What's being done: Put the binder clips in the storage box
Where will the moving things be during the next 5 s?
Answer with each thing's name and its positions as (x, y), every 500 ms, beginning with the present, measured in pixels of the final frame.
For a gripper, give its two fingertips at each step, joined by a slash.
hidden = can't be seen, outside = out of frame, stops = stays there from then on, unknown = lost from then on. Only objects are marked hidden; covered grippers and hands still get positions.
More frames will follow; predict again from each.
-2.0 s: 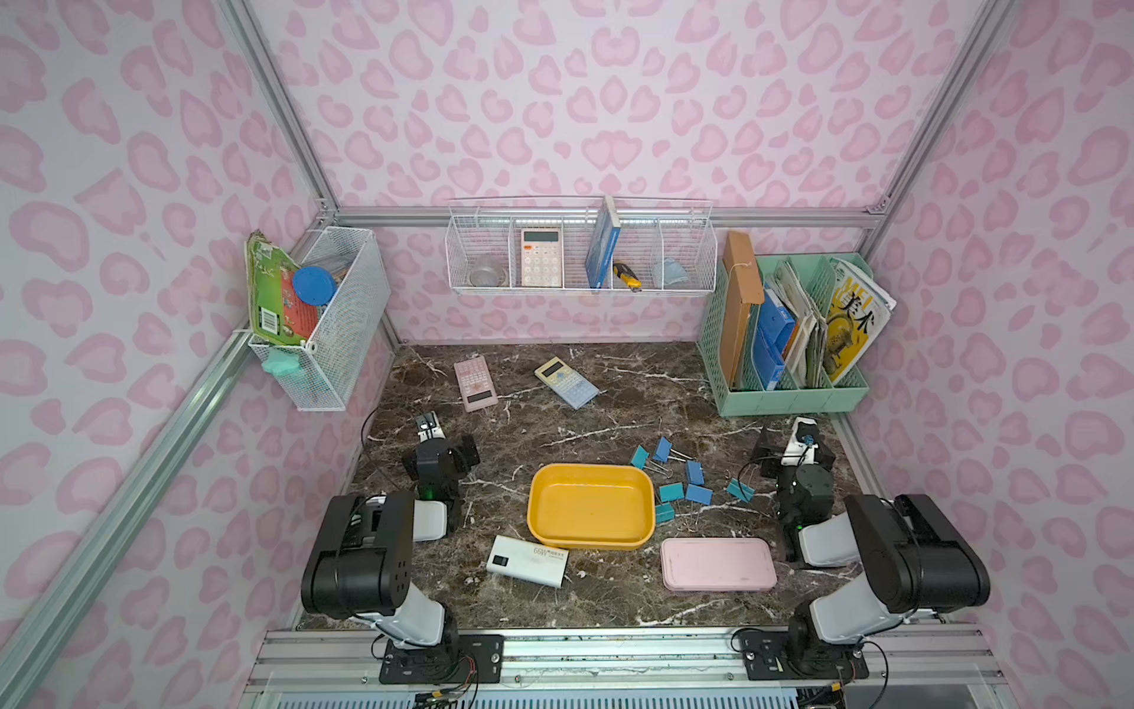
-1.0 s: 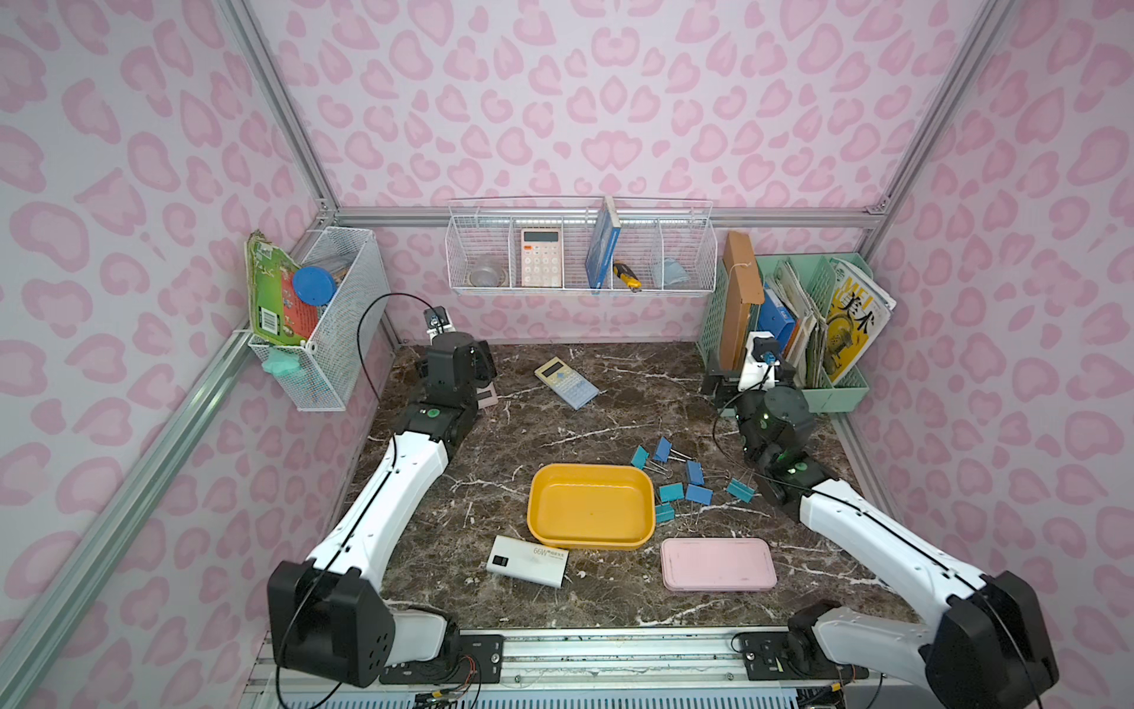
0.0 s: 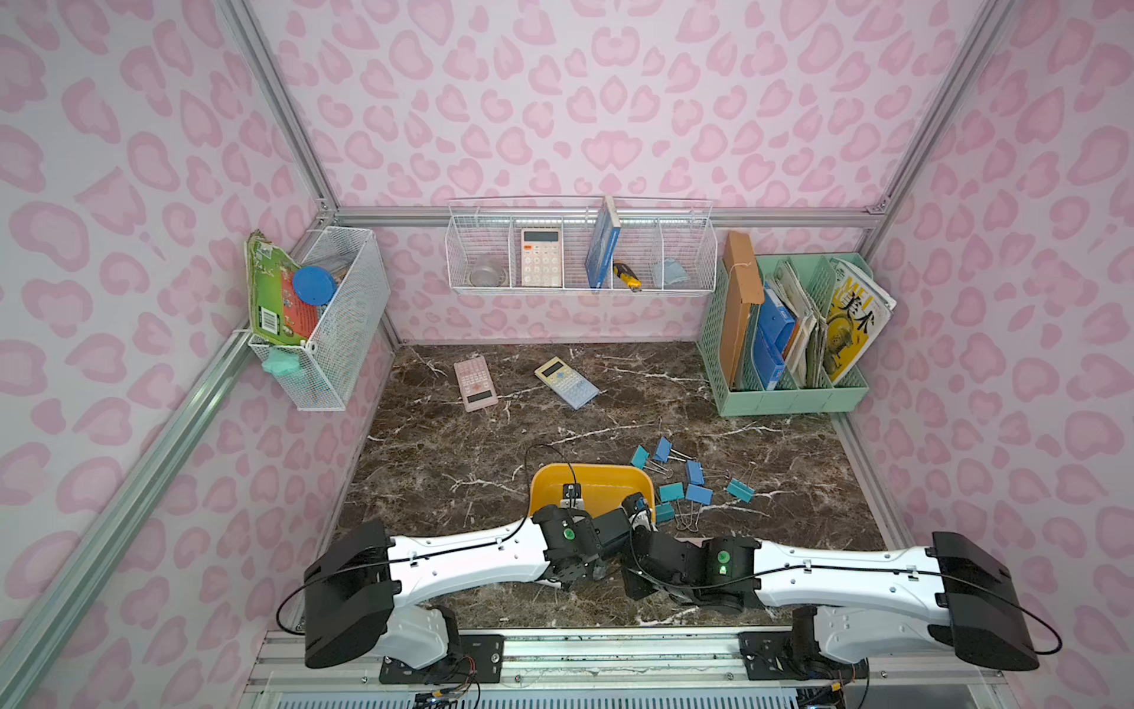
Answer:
pink flat case: hidden (718, 564) (718, 564) hidden hidden hidden hidden hidden hidden (780, 581) (795, 583)
robot's left gripper: (578, 558)/(580, 558) (566, 569)/(584, 568) (555, 577)/(576, 577) (542, 569)/(562, 569) (528, 561)/(547, 561) (530, 570)/(551, 572) (563, 567)/(590, 566) (558, 557)/(583, 555) (546, 558)/(569, 555) (555, 577)/(582, 578) (545, 583)/(571, 583)
robot's right gripper: (622, 558)/(623, 558) (634, 568)/(654, 563) (671, 574)/(697, 568) (679, 568)/(705, 562) (675, 571)/(704, 561) (664, 570)/(693, 560) (626, 554)/(655, 548) (636, 562)/(663, 556) (681, 573)/(709, 570) (683, 543)/(711, 544) (666, 520)/(693, 518)

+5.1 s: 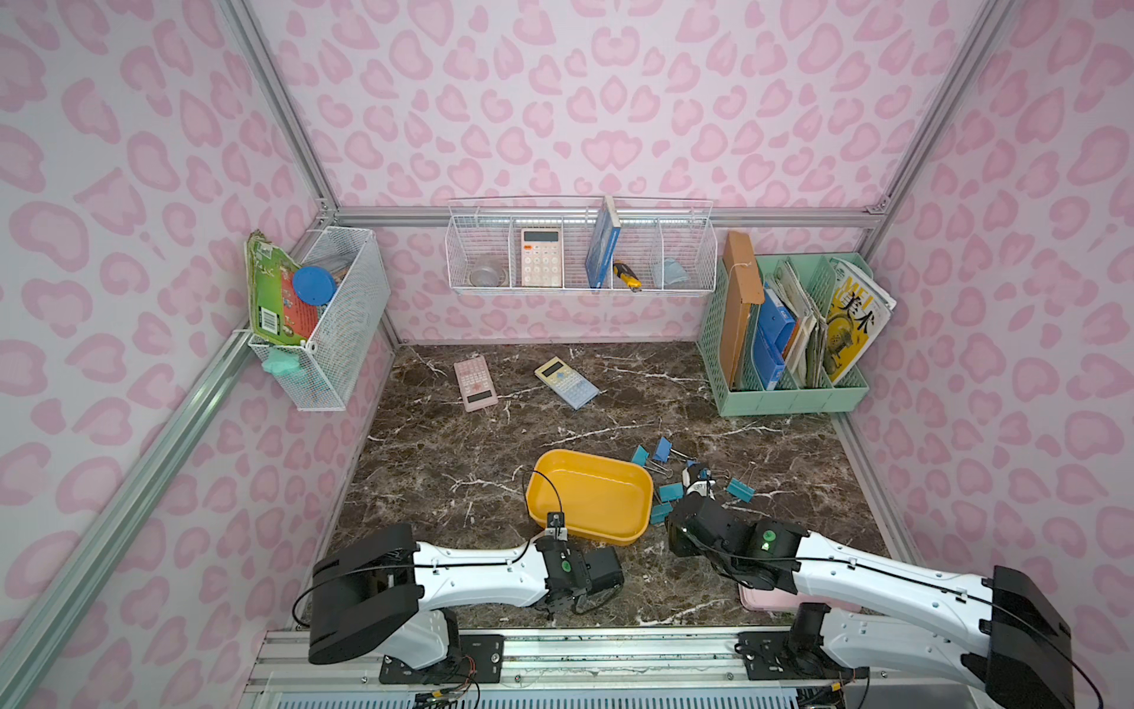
yellow storage box: (590, 496) (588, 495) (588, 495) (588, 495) (588, 495) (588, 495) (588, 495) (588, 495) (587, 496) (582, 511) (589, 534)
white rectangular case: hidden hidden hidden (517, 534) (512, 526) (502, 514) stops
robot's left gripper: (540, 584)/(565, 583) (479, 577)/(504, 569) (493, 547)/(518, 539) (545, 566)/(569, 564) (525, 561)/(546, 556) (492, 536)/(517, 528) (517, 495)/(547, 493) (550, 483)/(577, 485) (564, 492)/(569, 492) (589, 534)/(592, 534) (591, 558)/(594, 558)
robot's right gripper: (666, 520)/(693, 518) (658, 518)/(685, 515) (657, 519)/(682, 515) (666, 517)/(692, 513) (670, 519)/(695, 515) (665, 516)/(690, 512) (649, 512)/(673, 507) (636, 507)/(659, 502) (614, 489)/(616, 488) (630, 517)/(631, 516) (628, 545)/(630, 544)

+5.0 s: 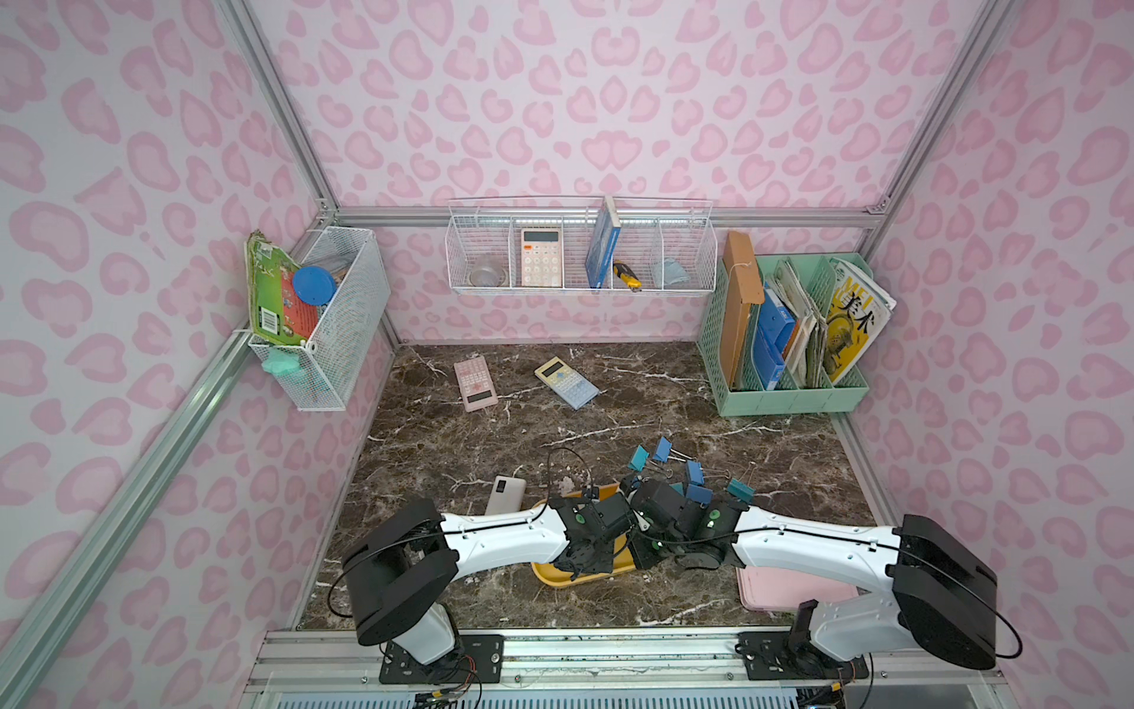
robot's left gripper: (590, 559)/(594, 559) (582, 530)/(608, 532) (556, 514)/(595, 514) (542, 512)/(582, 511) (540, 516)/(580, 515) (537, 517)/(577, 515) (535, 518)/(575, 516) (533, 519)/(573, 517) (533, 528)/(572, 523) (529, 553)/(563, 546) (532, 555)/(561, 548)
robot's right gripper: (627, 546)/(628, 545) (642, 511)/(661, 506) (725, 473)/(764, 483) (717, 476)/(758, 489) (722, 485)/(758, 500) (725, 482)/(757, 496) (731, 482)/(756, 493) (734, 481)/(756, 491) (668, 460)/(690, 458) (590, 503)/(610, 492) (581, 539)/(601, 528)

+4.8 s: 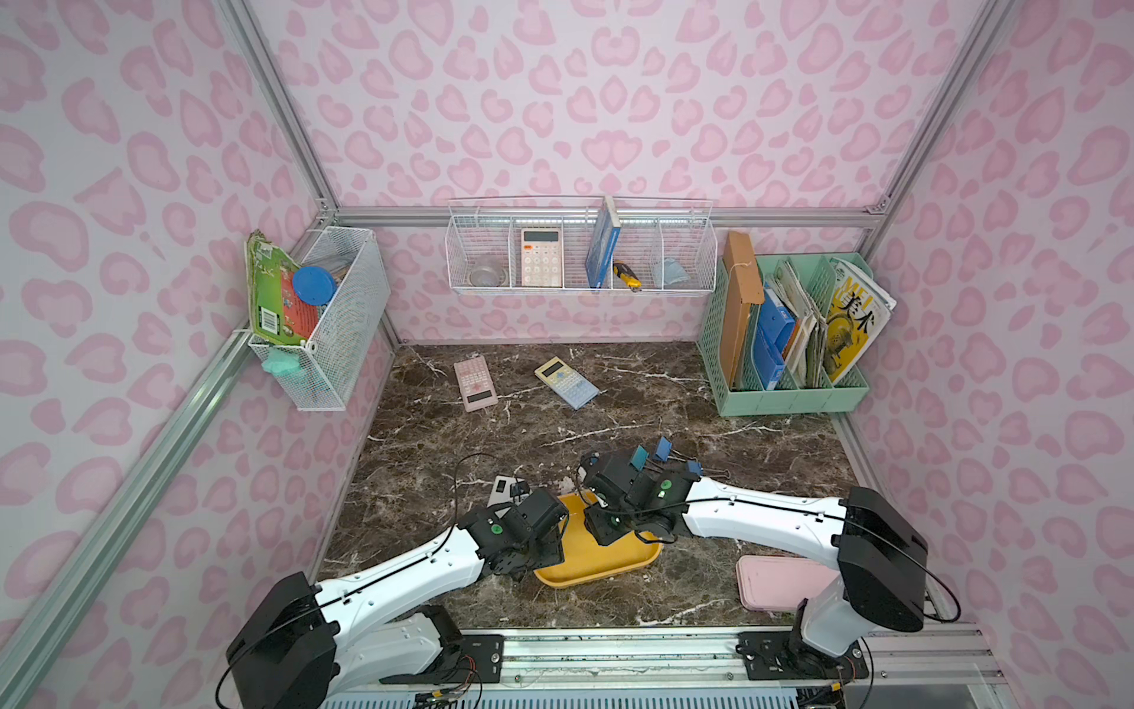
blue binder clip: hidden hidden hidden (700, 495) (700, 495) (700, 495) (700, 495) (701, 499) (701, 506) (696, 495) (637, 486)
robot's right gripper: (586, 525)/(606, 514) (573, 539)/(593, 530) (561, 536)/(592, 525) (643, 468)/(676, 469) (688, 491)/(723, 497) (686, 489)/(718, 495) (686, 478)/(714, 484) (688, 487)/(714, 491) (687, 491)/(708, 495) (687, 478)/(709, 481) (621, 456)/(642, 454)

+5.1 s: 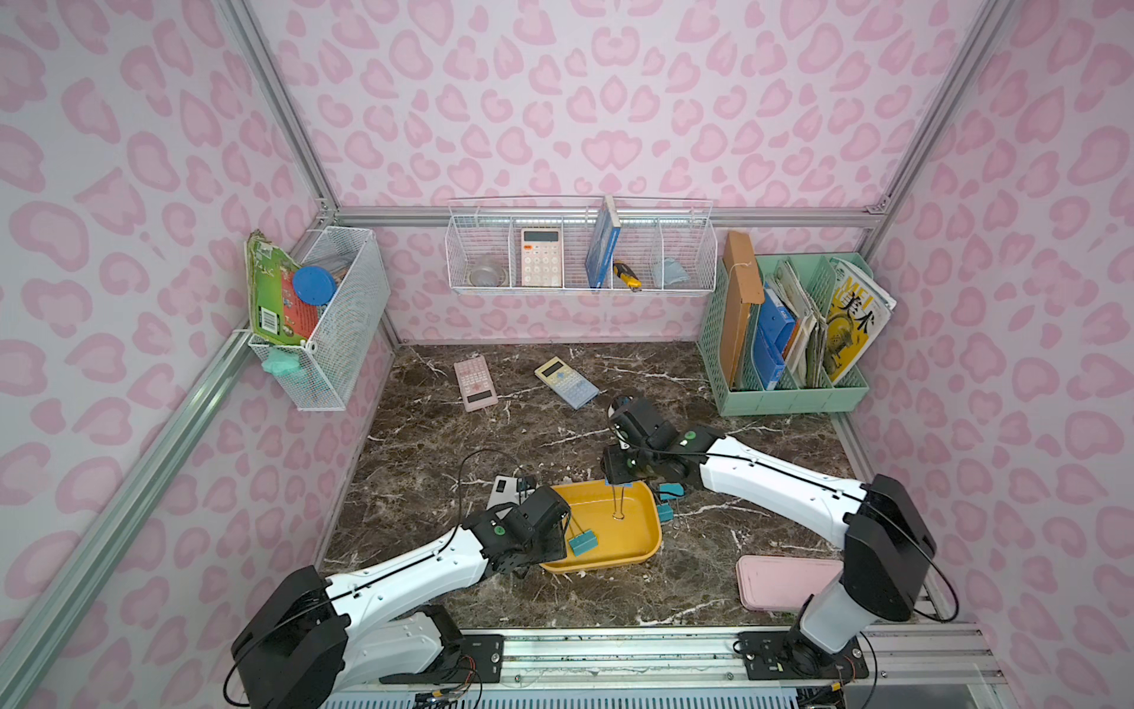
blue binder clip: (617, 487) (593, 513) stops
robot's right gripper: (603, 464)/(624, 461) (574, 504)/(594, 497) (583, 486)/(615, 477) (685, 482)/(719, 488) (677, 475)/(704, 491) (680, 466)/(706, 484) (685, 454)/(711, 471) (675, 462)/(704, 475) (665, 456)/(694, 468) (667, 459)/(695, 466) (675, 458)/(698, 462)

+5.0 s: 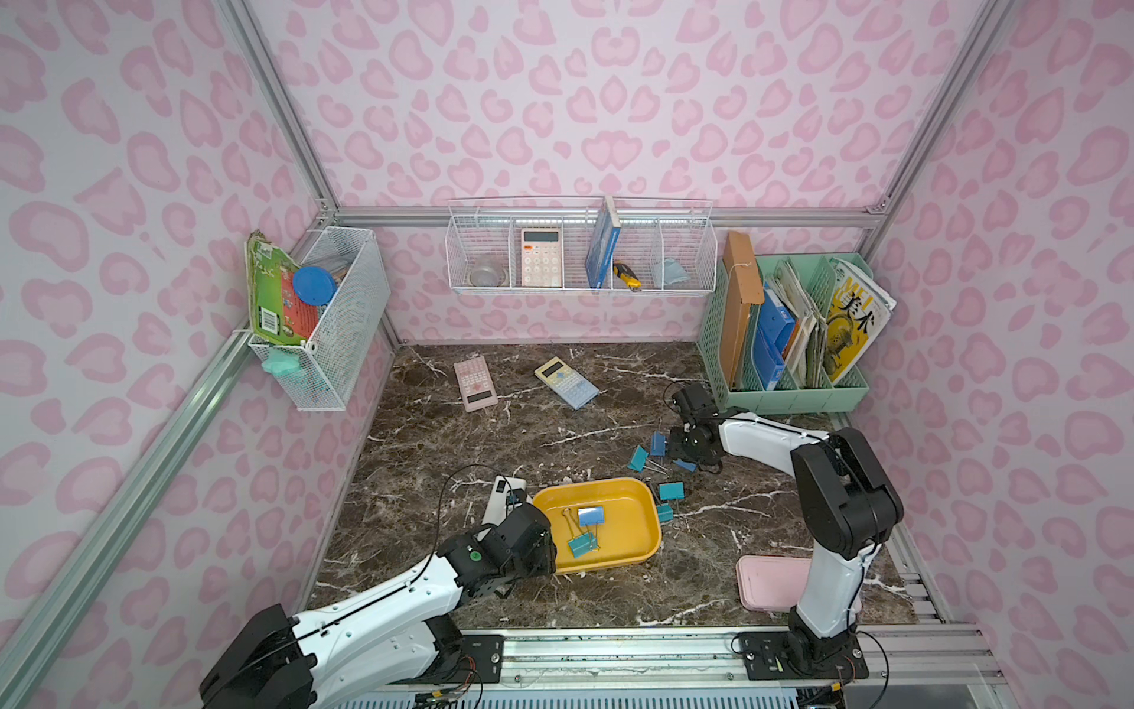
robot's right gripper: (675, 458)/(697, 462) (680, 455)/(701, 458) (689, 470)/(709, 471) (690, 455)/(710, 456) (618, 454)/(638, 451) (668, 456)/(704, 459) (668, 469)/(704, 479) (665, 466)/(697, 475) (669, 461)/(698, 469) (675, 466)/(699, 471) (685, 462)/(706, 465)

